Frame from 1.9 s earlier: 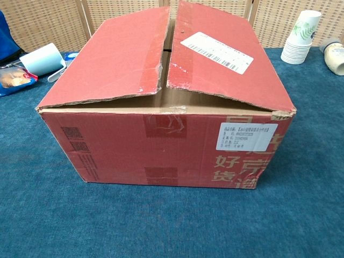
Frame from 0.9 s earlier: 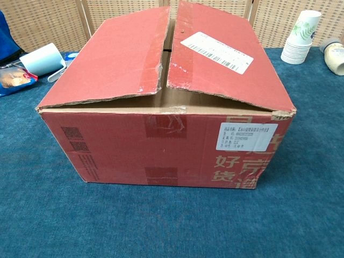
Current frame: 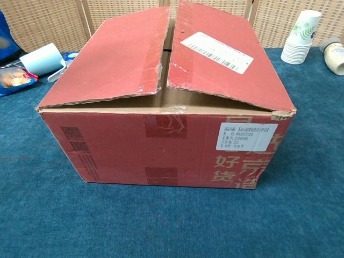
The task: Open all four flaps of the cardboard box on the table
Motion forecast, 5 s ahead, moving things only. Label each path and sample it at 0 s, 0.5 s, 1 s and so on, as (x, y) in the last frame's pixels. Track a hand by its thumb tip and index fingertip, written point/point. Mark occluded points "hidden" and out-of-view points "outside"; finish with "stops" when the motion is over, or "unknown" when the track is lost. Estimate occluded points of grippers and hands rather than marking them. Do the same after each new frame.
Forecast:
left robot hand: (8, 43)/(35, 0) (91, 44)/(134, 0) (120, 68)/(168, 28) (132, 80)/(182, 46) (128, 74)/(180, 39) (101, 44)/(152, 5) (135, 60)/(195, 8) (158, 55)/(224, 9) (181, 41)/(246, 2) (215, 17)/(276, 0) (259, 0)/(314, 0)

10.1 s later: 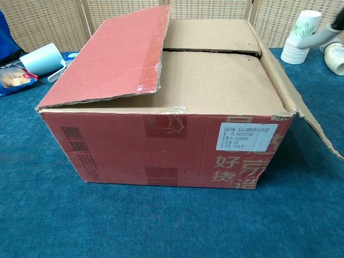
right robot hand: (299, 46)/(274, 0) (258, 44)/(231, 0) (226, 52)/(199, 0) (207, 54)/(179, 0) (189, 46)/(159, 0) (182, 44)/(152, 0) (160, 56)/(128, 0) (128, 40)/(96, 0) (80, 10)/(50, 0) outside outside

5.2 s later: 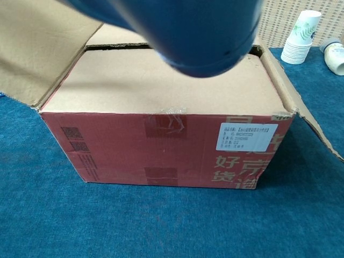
left robot hand: outside outside outside outside outside outside (44, 13)/(79, 0) (110, 40)/(149, 0) (136, 49)/(174, 0) (146, 29)/(183, 0) (149, 8)/(185, 0)
right robot hand: outside (44, 3)/(16, 0) outside (270, 8)/(247, 0) (318, 18)/(298, 0) outside outside outside outside outside outside

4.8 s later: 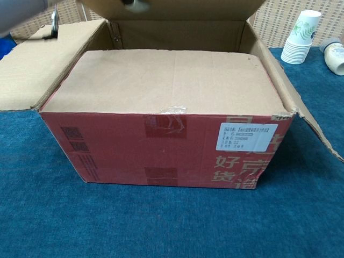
left robot hand: (149, 8)/(185, 0) outside outside outside outside outside (104, 42)/(135, 10) (142, 51)/(171, 22) (137, 63)/(171, 42) (139, 55)/(176, 38) (146, 34)/(185, 18)

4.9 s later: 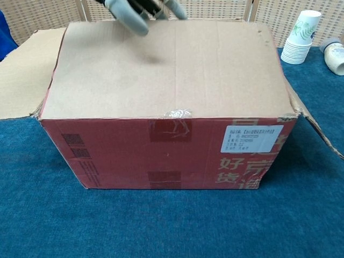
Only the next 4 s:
left robot hand: (146, 34)/(185, 18) outside outside outside (223, 110)/(318, 83) (211, 99)/(293, 65) (114, 40)/(178, 21) outside outside

